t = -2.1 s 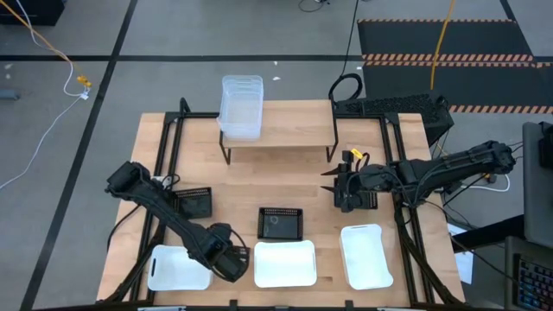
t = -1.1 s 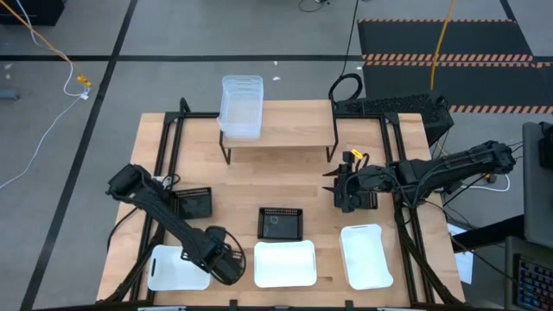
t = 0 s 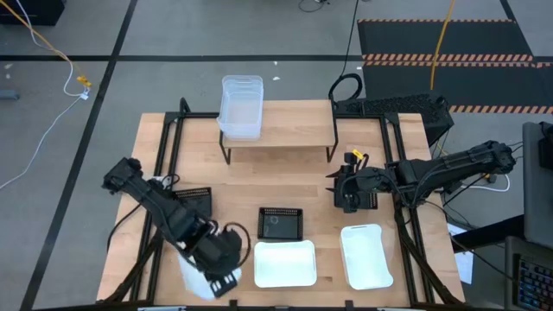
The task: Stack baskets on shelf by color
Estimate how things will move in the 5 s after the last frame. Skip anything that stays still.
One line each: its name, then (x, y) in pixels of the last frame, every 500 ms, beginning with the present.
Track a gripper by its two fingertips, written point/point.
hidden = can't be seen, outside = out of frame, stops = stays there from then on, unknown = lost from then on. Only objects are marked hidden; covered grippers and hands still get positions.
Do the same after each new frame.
white plastic basket: (209, 268) (257, 181) (298, 93) (296, 97) (287, 104) (283, 105) (290, 113) (282, 109) (274, 110) (273, 114) (273, 115)
robot's left gripper: (222, 277)/(222, 277) (263, 204)/(263, 204) (299, 128)/(299, 128) (300, 120)/(300, 120) (291, 127)/(291, 127) (285, 130)/(285, 131) (283, 126)/(285, 134) (275, 132)/(276, 134) (264, 137)/(264, 138) (262, 137)/(263, 141) (267, 129)/(270, 139)

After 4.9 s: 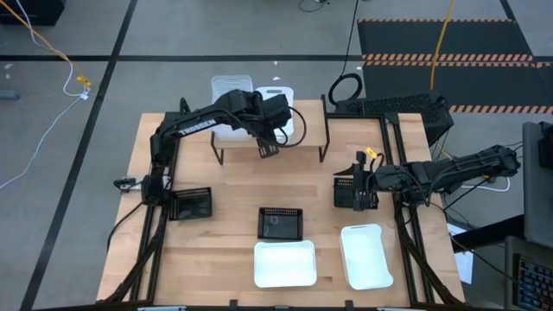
white plastic basket: (285, 263) (285, 263) (285, 263) (284, 263) (266, 263) (250, 264) (250, 263) (250, 263) (245, 257) (245, 269) (249, 263)
robot's left gripper: (267, 128)/(270, 137) (273, 200)/(273, 209) (255, 257)/(264, 262) (248, 248)/(260, 254) (244, 246)/(245, 246) (247, 226)/(252, 230) (283, 260)/(290, 267) (275, 261)/(282, 268) (276, 259)/(277, 260) (275, 265)/(275, 265) (262, 298)/(262, 298)

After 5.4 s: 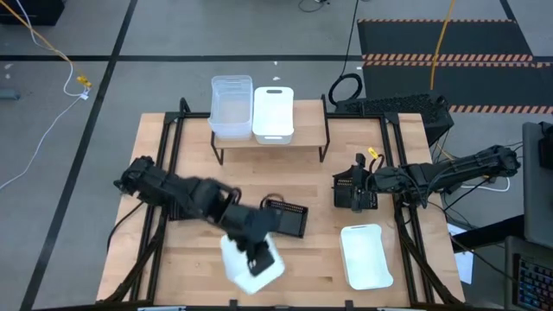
white plastic basket: (252, 258) (285, 225) (267, 114) (266, 76) (270, 83) (273, 92) (276, 99) (279, 106) (278, 104) (273, 94) (273, 91)
robot's left gripper: (270, 261)/(270, 261) (281, 237)/(281, 238) (263, 139)/(263, 140) (278, 106)/(279, 106) (285, 108)/(285, 108) (282, 118)/(282, 119) (277, 119)/(278, 124) (275, 125)/(276, 132) (280, 129)/(280, 133) (276, 127)/(276, 127) (265, 116)/(265, 116)

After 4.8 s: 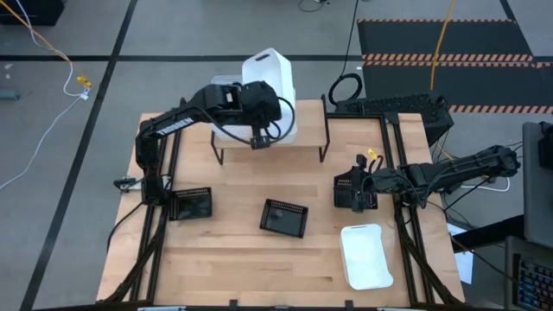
white plastic basket: (269, 85) (279, 100) (290, 116) (302, 145) (306, 174) (314, 187) (322, 182) (327, 185) (309, 142) (290, 104) (276, 90)
robot's left gripper: (270, 117)/(270, 117) (257, 125)/(257, 125) (286, 144)/(286, 144) (293, 174)/(293, 174) (292, 204)/(292, 204) (296, 209)/(296, 211) (301, 205)/(298, 209) (304, 201)/(299, 212) (296, 191)/(296, 192) (277, 134)/(277, 134) (259, 121)/(259, 121)
robot's right gripper: (333, 188)/(334, 178) (333, 188)/(334, 178) (329, 185)/(330, 175) (331, 174)/(331, 161) (312, 202)/(308, 190) (313, 218)/(311, 214) (331, 220)/(331, 220) (337, 222)/(337, 222) (336, 217)/(332, 213) (343, 184)/(339, 170) (341, 184)/(339, 172)

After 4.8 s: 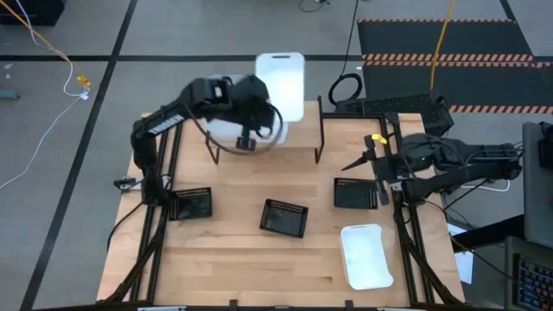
white plastic basket: (280, 87) (270, 95) (271, 99) (272, 104) (273, 106) stops
robot's left gripper: (267, 121)/(267, 121) (255, 123)/(255, 123) (256, 131)/(256, 132) (259, 125)/(259, 132) (278, 119)/(277, 128) (280, 125)/(279, 134) (269, 122)/(270, 130) (269, 122)/(270, 131) (273, 131)/(275, 140) (330, 211)/(328, 222) (332, 221)/(330, 230)
robot's right gripper: (345, 185)/(341, 172) (344, 184)/(342, 171) (346, 183)/(343, 171) (346, 183)/(344, 171) (346, 183)/(343, 171) (346, 184)/(344, 172) (346, 185)/(344, 173) (345, 186)/(342, 174) (341, 201)/(339, 191) (349, 225)/(349, 215) (368, 237)/(370, 229)

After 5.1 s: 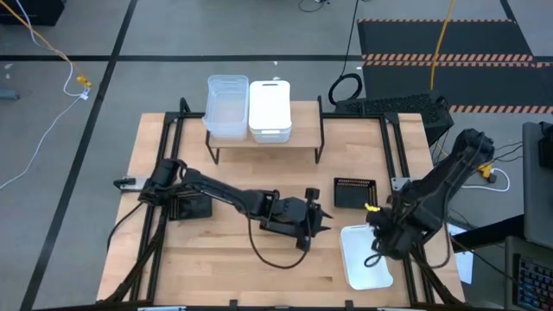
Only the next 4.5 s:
white plastic basket: (365, 257) (365, 257) (366, 261) (358, 252) (345, 235) (340, 229) (333, 235) (329, 240) (332, 241) (327, 235)
robot's left gripper: (333, 219)/(331, 228) (334, 218)/(332, 227) (334, 218)/(332, 227) (329, 224)/(326, 233) (320, 235)/(316, 245) (323, 243)/(319, 252) (317, 249)/(313, 258) (315, 264)/(311, 273) (312, 265)/(309, 274) (326, 258)/(323, 268)
robot's right gripper: (372, 230)/(374, 223) (370, 224)/(372, 217) (371, 230)/(373, 225) (363, 235)/(363, 235) (364, 222)/(364, 221) (358, 215)/(358, 215) (349, 216)/(349, 216) (341, 216)/(341, 216) (349, 220)/(349, 220) (347, 215)/(347, 214)

